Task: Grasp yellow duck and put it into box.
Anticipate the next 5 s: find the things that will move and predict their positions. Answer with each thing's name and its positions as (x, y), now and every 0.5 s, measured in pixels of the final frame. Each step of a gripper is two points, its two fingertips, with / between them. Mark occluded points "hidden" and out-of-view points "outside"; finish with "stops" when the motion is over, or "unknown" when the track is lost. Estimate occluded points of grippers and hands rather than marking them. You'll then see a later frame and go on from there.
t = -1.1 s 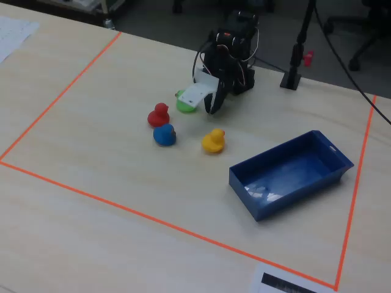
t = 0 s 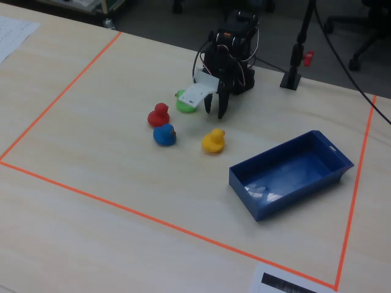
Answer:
yellow rubber duck: (213, 142) (213, 142) (213, 142) (213, 142) (209, 133) (259, 118) (293, 129) (310, 147) (311, 159) (308, 160) (304, 161)
gripper: (209, 115)/(217, 119) (208, 112)/(232, 124) (208, 115)/(233, 128) (203, 134)/(226, 150) (200, 140)/(205, 144) (255, 118)/(258, 119) (286, 142)/(289, 143) (299, 149)/(314, 153) (246, 118)/(252, 119) (210, 116)/(210, 116) (209, 114)/(209, 114)

